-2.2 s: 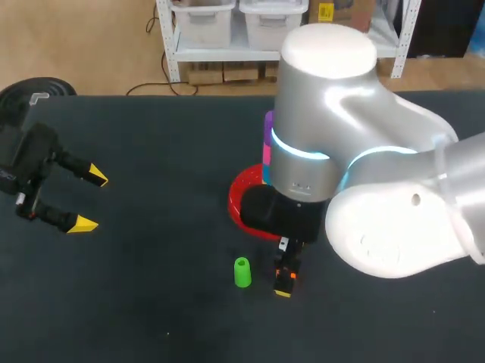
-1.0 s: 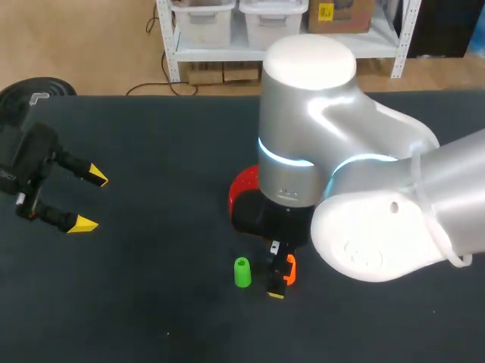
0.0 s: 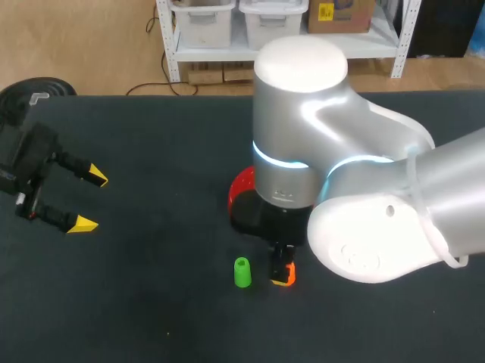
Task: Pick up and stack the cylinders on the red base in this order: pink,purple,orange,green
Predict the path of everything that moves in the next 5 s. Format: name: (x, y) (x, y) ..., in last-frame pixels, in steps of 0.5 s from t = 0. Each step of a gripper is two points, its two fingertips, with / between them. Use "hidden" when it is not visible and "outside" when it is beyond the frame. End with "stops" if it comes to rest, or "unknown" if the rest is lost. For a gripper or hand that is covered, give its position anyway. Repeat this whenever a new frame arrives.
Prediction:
orange cylinder: (286, 271) (283, 271) (281, 261) (281, 235) (280, 192) (279, 149) (277, 115) (274, 105) stops
right gripper: (280, 284)/(285, 265) (277, 277)/(281, 262) (277, 267)/(281, 252) (278, 242)/(281, 227) (277, 199)/(280, 185) (276, 156)/(279, 142) (273, 121)/(277, 109) (270, 110)/(274, 99) (267, 111)/(272, 100) (268, 113)/(273, 102) (270, 114)/(275, 103)

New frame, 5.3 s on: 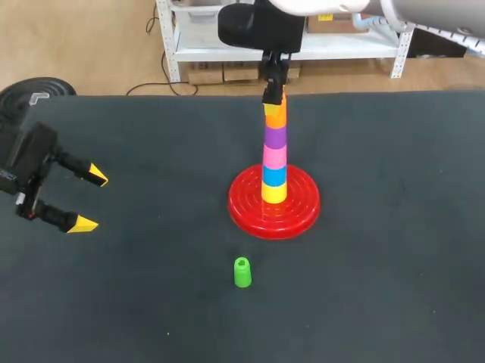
green cylinder: (242, 272) (242, 272) (242, 272) (242, 272) (242, 272) (242, 272) (242, 272) (242, 270) (239, 258) (236, 246) (234, 226)
right gripper: (271, 115)/(277, 104) (267, 116)/(277, 90) (255, 120)/(264, 82) (238, 185)/(243, 141) (237, 245)/(241, 198) (239, 279)/(242, 232) (242, 295)/(244, 249) (242, 293)/(244, 250) (239, 275)/(241, 242) (237, 257)/(239, 234) (235, 231)/(237, 217)

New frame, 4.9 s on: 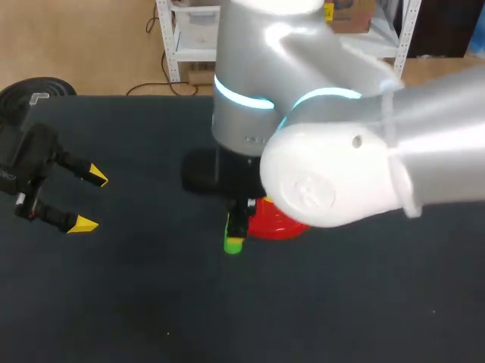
green cylinder: (234, 237) (232, 181) (251, 119) (269, 85) (274, 81) stops
right gripper: (235, 242)/(237, 228) (233, 187)/(235, 174) (251, 123)/(253, 112) (269, 87)/(272, 77) (274, 83)/(276, 73) stops

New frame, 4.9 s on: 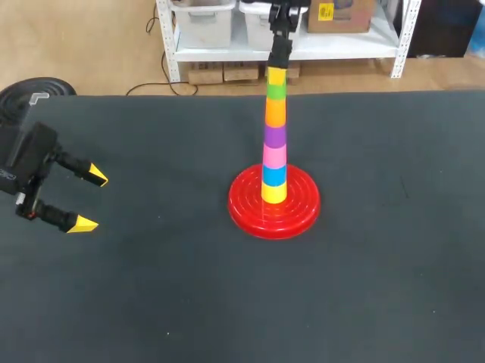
right gripper: (277, 84)/(278, 74) (276, 82)/(277, 72) (276, 85)/(278, 75) (278, 85)/(279, 75) (277, 84)/(279, 74) (277, 83)/(278, 73) (278, 84)/(280, 74) (278, 87)/(280, 77) (278, 89)/(280, 79) (276, 96)/(281, 72) (275, 101)/(282, 65)

